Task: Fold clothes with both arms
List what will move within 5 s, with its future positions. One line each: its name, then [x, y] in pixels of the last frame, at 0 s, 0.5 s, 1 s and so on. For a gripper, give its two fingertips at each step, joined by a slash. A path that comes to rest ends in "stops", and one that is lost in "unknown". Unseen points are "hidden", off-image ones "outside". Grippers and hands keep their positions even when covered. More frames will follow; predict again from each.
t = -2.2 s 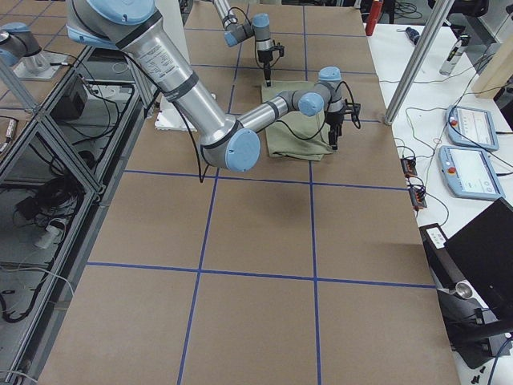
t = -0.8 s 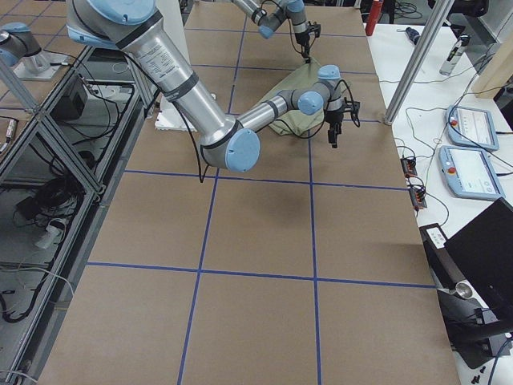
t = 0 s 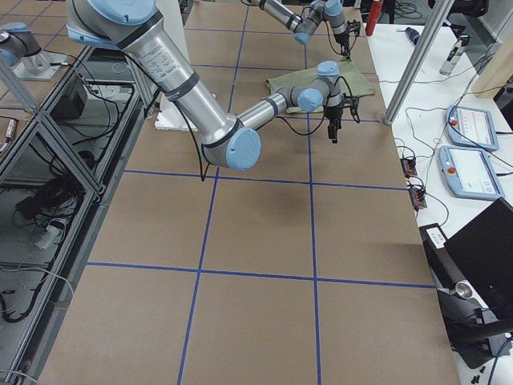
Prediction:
olive green shirt: [321, 87] [322, 87] [323, 87] [323, 87] [323, 87] [323, 87] [323, 87] [322, 88] [318, 93] [312, 101] [305, 109]
robot's left gripper: [348, 57]/[347, 59] [344, 49]/[342, 57] [341, 48]/[339, 56] stops
robot's right gripper: [338, 129]/[335, 142] [332, 107]/[329, 120] [324, 99]/[323, 111] [322, 100]/[322, 110] [321, 103]/[321, 112] [320, 105]/[320, 113] [320, 108]/[320, 111] [320, 105]/[320, 106] [305, 116]/[305, 116] [294, 121]/[294, 121] [283, 132]/[283, 132]

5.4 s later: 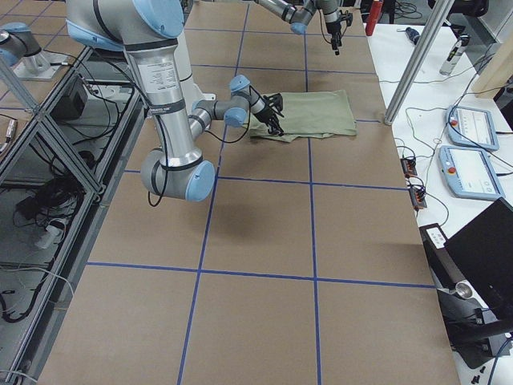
robot's left gripper: [339, 48]/[336, 56] [339, 48]/[336, 56] [338, 49]/[335, 57] [337, 49]/[335, 57] [337, 49]/[335, 57] [337, 49]/[335, 57] [337, 49]/[335, 57] [337, 49]/[334, 57] [334, 51]/[332, 58] [309, 63]/[310, 66] [272, 82]/[275, 84]
robot's right gripper: [282, 133]/[282, 136] [282, 115]/[283, 126] [272, 115]/[275, 125] [266, 122]/[271, 131] [262, 128]/[268, 137] [262, 136]/[268, 143] [267, 149]/[275, 156] [268, 154]/[276, 161] [278, 147]/[285, 157] [285, 126]/[289, 140] [287, 116]/[288, 133]

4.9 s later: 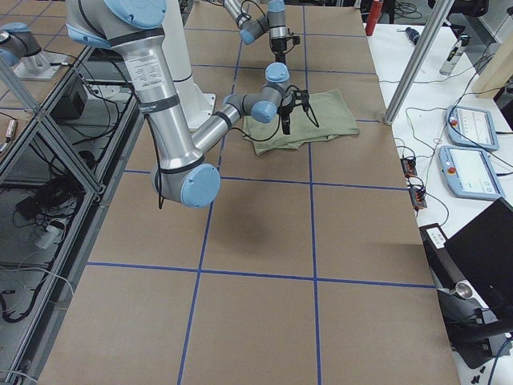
robot's left gripper: [280, 77]/[283, 78] [255, 95]/[259, 99] [247, 101]/[251, 105] [247, 103]/[251, 107] [246, 104]/[250, 108] [245, 106]/[248, 110] stops
robot's right gripper: [287, 117]/[288, 134] [288, 116]/[288, 133] [288, 116]/[288, 133] [288, 117]/[288, 134] [288, 117]/[288, 134] [287, 118]/[287, 135] [287, 120]/[286, 137] [278, 117]/[270, 133] [258, 119]/[246, 131] [262, 123]/[252, 136] [269, 131]/[259, 143]

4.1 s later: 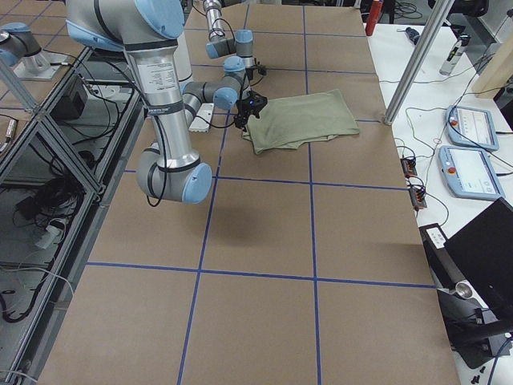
olive green shirt: [299, 120] [299, 120] [299, 120] [299, 120] [299, 120] [299, 120] [298, 118] [297, 117] [293, 119] [288, 120] [285, 121]
robot's left gripper: [246, 107]/[246, 107] [246, 106]/[246, 107] [246, 106]/[246, 107] [245, 106]/[246, 106] [246, 106]/[246, 106] [245, 106]/[246, 106] [245, 105]/[245, 105] [243, 100]/[243, 100] [232, 75]/[232, 75] [251, 75]/[251, 75] [286, 83]/[286, 83]
robot's right gripper: [257, 120]/[246, 132] [263, 124]/[253, 136] [269, 131]/[259, 143] [268, 137]/[258, 148] [268, 137]/[259, 147] [267, 139]/[262, 145] [265, 135]/[263, 137] [259, 127]/[258, 128] [235, 108]/[234, 109] [250, 105]/[249, 106] [285, 113]/[284, 114]

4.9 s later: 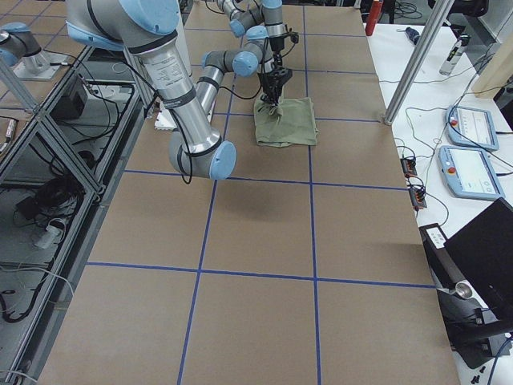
olive green shirt: [285, 121] [286, 122] [288, 122] [290, 123] [290, 123] [292, 123] [296, 125] stops
robot's left gripper: [279, 80]/[279, 80] [295, 93]/[295, 93] [297, 94]/[297, 96] [305, 77]/[305, 83] [308, 72]/[306, 78] [308, 72]/[306, 77] [307, 71]/[306, 77] [307, 71]/[306, 77] [296, 84]/[298, 90] [293, 96]/[295, 104] [289, 101]/[290, 111]
robot's right gripper: [277, 109]/[276, 110] [300, 125]/[299, 126] [306, 128]/[303, 132] [310, 111]/[303, 124] [287, 113]/[285, 125] [291, 122]/[291, 132] [315, 128]/[314, 138] [333, 128]/[332, 137] [343, 127]/[344, 137] stops

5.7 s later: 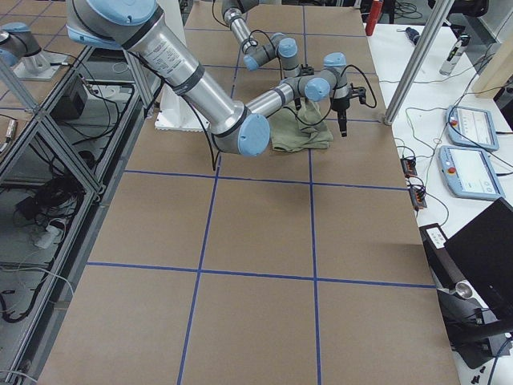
robot's left gripper: [296, 100]/[299, 110] [316, 92]/[322, 102] [330, 77]/[334, 87] [329, 74]/[333, 82] [329, 74]/[332, 82] [329, 74]/[332, 82] [328, 74]/[332, 82] [328, 73]/[331, 81] [325, 71]/[328, 78] [326, 48]/[324, 56] [330, 6]/[323, 16]
robot's right gripper: [343, 125]/[344, 137] [343, 125]/[343, 137] [327, 116]/[327, 129] [308, 117]/[305, 129] [308, 121]/[304, 130] [307, 125]/[304, 130] [314, 126]/[314, 126] [328, 130]/[328, 130] [336, 123]/[334, 130] [344, 120]/[345, 134] [343, 153]/[352, 171]

